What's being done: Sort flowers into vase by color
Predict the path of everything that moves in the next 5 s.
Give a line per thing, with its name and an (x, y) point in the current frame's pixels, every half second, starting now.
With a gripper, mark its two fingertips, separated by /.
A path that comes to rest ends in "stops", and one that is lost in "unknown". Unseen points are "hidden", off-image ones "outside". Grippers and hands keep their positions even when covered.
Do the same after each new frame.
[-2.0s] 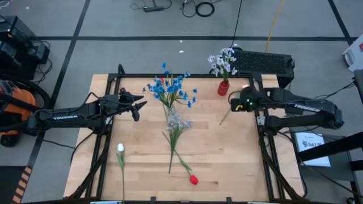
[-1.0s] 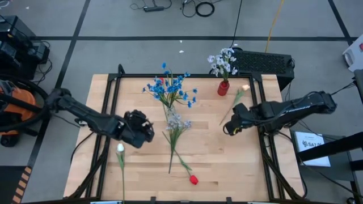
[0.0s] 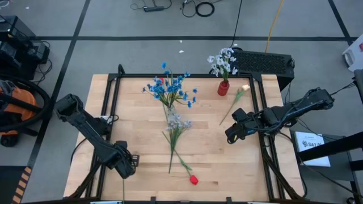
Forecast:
white tulip: (122, 168) (125, 168) (138, 153) (162, 129) (184, 121) (190, 118) (193, 116) (200, 111) (216, 101) (234, 87) (244, 72)
robot's left gripper: (120, 161)/(127, 162) (121, 163)/(125, 163) (143, 147)/(143, 147) (167, 119)/(167, 119) (187, 118)/(187, 118) (195, 111)/(195, 111) (196, 115)/(196, 115) (195, 113)/(195, 116) (182, 98)/(182, 103) (147, 76)/(149, 80) (139, 69)/(142, 73)
robot's right gripper: (231, 128)/(231, 128) (230, 129)/(230, 129) (222, 134)/(222, 134) (208, 129)/(208, 129) (200, 115)/(200, 112) (197, 114)/(198, 107) (195, 110)/(196, 105) (193, 109)/(193, 108) (210, 98)/(211, 98) (240, 80)/(240, 79) (245, 65)/(245, 65)

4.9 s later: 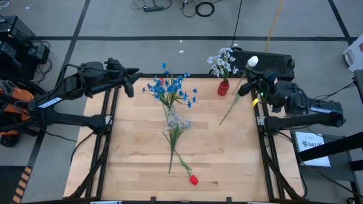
white tulip: (244, 74) (242, 62) (238, 62) (235, 61) (232, 65) (229, 69) (228, 73) (226, 75) (225, 76) stops
robot's left gripper: (139, 69)/(142, 73) (140, 69)/(143, 73) (141, 69)/(144, 73) (141, 69)/(144, 73) (141, 69)/(144, 73) (142, 73)/(145, 76) (142, 73)/(145, 76) (142, 73)/(145, 76) (142, 73)/(145, 76) (138, 67)/(142, 70) (135, 61)/(139, 63)
robot's right gripper: (246, 67)/(246, 67) (242, 56)/(242, 56) (237, 54)/(237, 54) (236, 54)/(236, 54) (229, 59)/(229, 59) (228, 64)/(228, 64) (226, 69)/(226, 68) (230, 68)/(234, 65) (244, 67)/(250, 66) (252, 85)/(253, 85) (254, 91)/(254, 91)

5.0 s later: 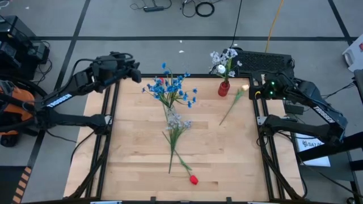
red tulip: (163, 100) (163, 100) (163, 100) (163, 100) (163, 100) (160, 100) (157, 100) (148, 97) (138, 90) (126, 86) (133, 94)
robot's left gripper: (135, 61)/(139, 63) (122, 61)/(127, 61) (124, 70)/(129, 70) (128, 83)/(133, 83) (145, 89)/(148, 89) (157, 89)/(161, 88) (156, 93)/(159, 93) (146, 90)/(146, 90) (134, 77)/(135, 77) (127, 75)/(127, 75) (135, 86)/(135, 86)
robot's right gripper: (254, 91)/(254, 91) (251, 92)/(251, 92) (247, 90)/(247, 90) (245, 90)/(245, 90) (245, 89)/(245, 89) (245, 89)/(245, 89) (245, 89)/(245, 89) (245, 89)/(245, 89) (245, 89)/(245, 89) (247, 87)/(247, 87) (243, 91)/(243, 91)

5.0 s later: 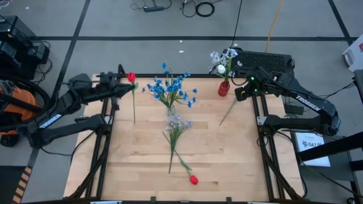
red tulip: (133, 94) (155, 99) (169, 100) (169, 99) (169, 101) (169, 103) (169, 104) (167, 105) (165, 108) (163, 111) (163, 112)
robot's left gripper: (135, 86)/(135, 86) (156, 91)/(156, 91) (169, 88)/(169, 88) (169, 86)/(169, 86) (165, 91)/(165, 91) (169, 95)/(169, 96) (164, 91)/(167, 95) (157, 97)/(159, 101) (146, 109)/(148, 113) (133, 111)/(136, 115) (133, 109)/(135, 113)
robot's right gripper: (243, 91)/(243, 91) (230, 109)/(230, 109) (223, 117)/(223, 117) (222, 122)/(222, 122) (221, 121)/(221, 121) (221, 121)/(221, 121) (221, 120)/(221, 120) (221, 119)/(221, 119) (221, 116)/(221, 116) (223, 107)/(223, 107) (238, 104)/(239, 104)

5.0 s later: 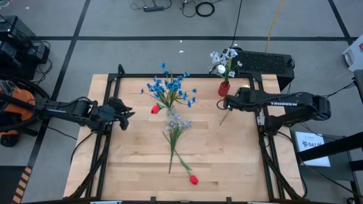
peach flower: (235, 102) (235, 102) (235, 102) (236, 111) (238, 120) (224, 101) (236, 73) (235, 63) (234, 59) (232, 58) (230, 60)
robot's right gripper: (238, 104)/(239, 104) (239, 98)/(243, 99) (235, 98)/(239, 100) (236, 109)/(238, 109) (238, 125)/(238, 125) (219, 108)/(219, 108) (232, 75)/(232, 75) (233, 61)/(233, 61) (229, 61)/(229, 61) stops

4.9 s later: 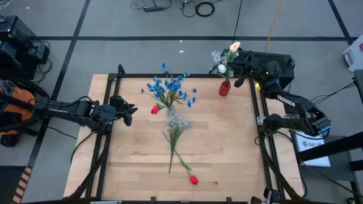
peach flower: (230, 60) (228, 62) (230, 73) stops
robot's left gripper: (135, 105)/(138, 108) (135, 105)/(138, 108) (135, 105)/(138, 108) (135, 105)/(138, 108) (136, 106)/(138, 110) (136, 106)/(138, 110) (136, 106)/(138, 110) (136, 106)/(138, 110) (134, 108)/(137, 112) (135, 111)/(137, 115) (145, 126)/(147, 129)
robot's right gripper: (228, 61)/(228, 61) (226, 64)/(226, 64) (228, 75)/(228, 75) (228, 75)/(229, 74) (231, 75)/(234, 71) (239, 74)/(241, 71) (233, 91)/(233, 91) (208, 115)/(208, 115) (201, 131)/(201, 131) (202, 137)/(202, 137) (206, 143)/(206, 143)

